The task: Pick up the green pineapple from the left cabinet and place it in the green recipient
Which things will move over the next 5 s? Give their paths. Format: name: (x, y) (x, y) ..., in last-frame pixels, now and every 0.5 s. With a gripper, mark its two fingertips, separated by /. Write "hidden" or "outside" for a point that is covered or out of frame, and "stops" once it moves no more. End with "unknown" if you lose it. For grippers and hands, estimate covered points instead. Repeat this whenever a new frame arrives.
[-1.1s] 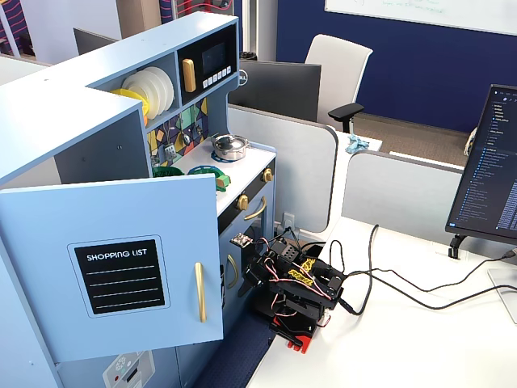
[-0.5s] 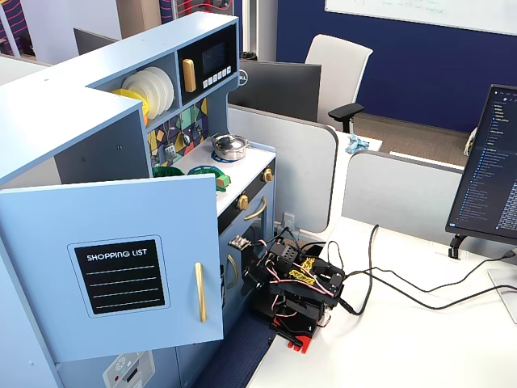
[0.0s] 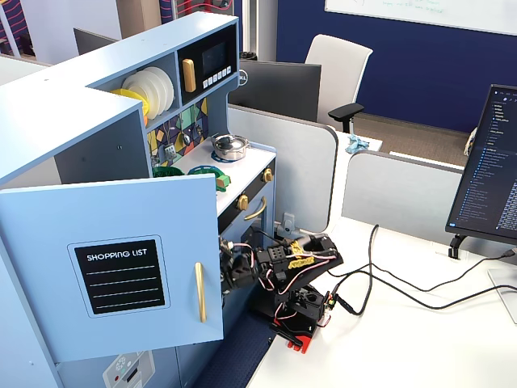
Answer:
black robot gripper: (196, 283)/(198, 279) (168, 276)/(171, 260) (156, 273)/(160, 254) (141, 272)/(145, 253) (127, 273)/(129, 259) (148, 252)/(151, 241) (181, 198)/(188, 189) (178, 160)/(189, 152) (167, 165)/(177, 156) (156, 170)/(165, 160) (177, 204)/(186, 192)

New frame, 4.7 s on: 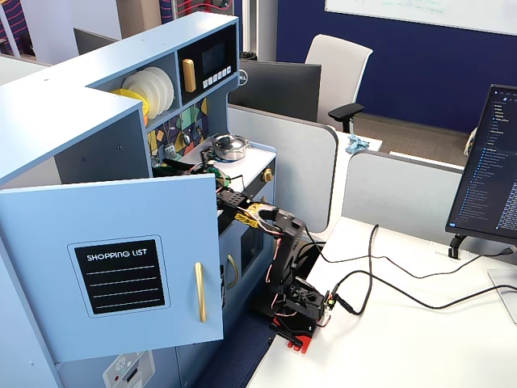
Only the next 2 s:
black robot gripper: (153, 171)/(164, 160) (193, 225)/(200, 214) (223, 269)/(228, 261) (235, 291)/(238, 288) (238, 296)/(241, 294)

